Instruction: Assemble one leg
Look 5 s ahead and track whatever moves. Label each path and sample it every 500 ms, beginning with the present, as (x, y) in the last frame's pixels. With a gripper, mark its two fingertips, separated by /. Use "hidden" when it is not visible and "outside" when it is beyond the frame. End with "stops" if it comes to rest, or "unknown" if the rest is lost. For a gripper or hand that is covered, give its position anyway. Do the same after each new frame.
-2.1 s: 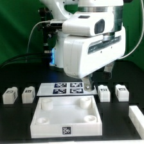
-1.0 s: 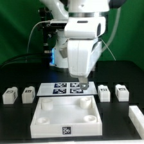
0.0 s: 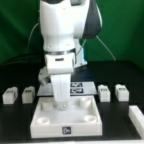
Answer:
white square tabletop: (66, 116) (66, 115) (67, 115) (72, 118) (89, 123) (103, 126) (105, 126) stops
robot gripper: (64, 109)/(64, 94) (63, 104)/(63, 101) (63, 104)/(63, 101) (68, 106)/(68, 103) (82, 110)/(81, 107) (93, 113)/(92, 110) (95, 114)/(94, 109) (96, 118)/(93, 105) (98, 115)/(101, 100) (102, 107)/(116, 95) (106, 98)/(130, 91)

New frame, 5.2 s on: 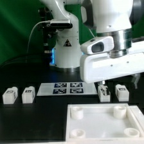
white table leg with tags: (122, 93) (122, 93) (122, 93) (122, 93) (122, 93) (122, 93) (124, 92) (124, 87) (125, 81) (125, 75) (125, 81)
robot gripper: (107, 95)/(136, 89) (109, 93)/(139, 89) (111, 92)/(140, 90) (111, 94)/(138, 93) (111, 95)/(138, 94) (113, 96)/(136, 95) (118, 95)/(131, 95) (119, 88)/(132, 86) (118, 78)/(133, 75) (118, 69)/(134, 64) (117, 73)/(135, 68)

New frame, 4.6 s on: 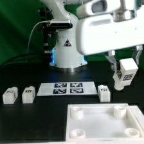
white table leg with tags: (125, 74) (125, 83) (126, 91) (130, 101) (134, 112) (135, 116) (135, 117) stops
robot gripper: (118, 67)/(135, 62) (117, 75)/(135, 70) (116, 82)/(136, 77) (119, 92)/(139, 86) (123, 101)/(143, 96) (125, 106)/(143, 101) (125, 108)/(143, 103) (122, 110)/(143, 102) (121, 110)/(143, 101) (124, 110)/(143, 101) (124, 113)/(143, 103)

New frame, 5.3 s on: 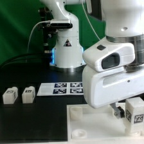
white table leg with tags: (135, 117) (135, 117) (133, 117) (131, 117) (133, 117) (134, 117) (134, 117) (134, 117) (135, 117) (134, 118) (134, 118)
robot gripper: (123, 115)/(143, 105) (127, 114)/(143, 107) (125, 113)/(141, 110) (123, 112)/(138, 114) (124, 109)/(139, 117) (123, 107)/(143, 115) (120, 108)/(143, 110) (123, 109)/(143, 107) (128, 110)/(143, 108) (123, 109)/(141, 111) (127, 106)/(138, 113)

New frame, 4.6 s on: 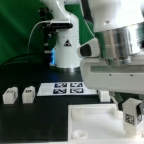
robot gripper: (122, 108)/(140, 111) (128, 106)/(137, 113) (126, 107)/(139, 111) (124, 109)/(142, 109) (122, 110)/(143, 108) (124, 108)/(143, 110) (127, 104)/(140, 115) (124, 105)/(143, 113) (119, 110)/(143, 110) (123, 111)/(143, 111) (123, 109)/(139, 115)

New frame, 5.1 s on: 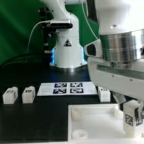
white table leg with tags: (133, 119) (135, 119) (135, 119) (135, 119) (136, 119) (134, 119) stops
robot gripper: (123, 109)/(138, 115) (126, 105)/(142, 117) (124, 107)/(143, 115) (118, 112)/(143, 111) (128, 111)/(143, 111) (125, 107)/(143, 112) (129, 107)/(139, 117) (127, 105)/(142, 116) (120, 111)/(143, 115) (123, 115)/(143, 115) (125, 113)/(142, 117)

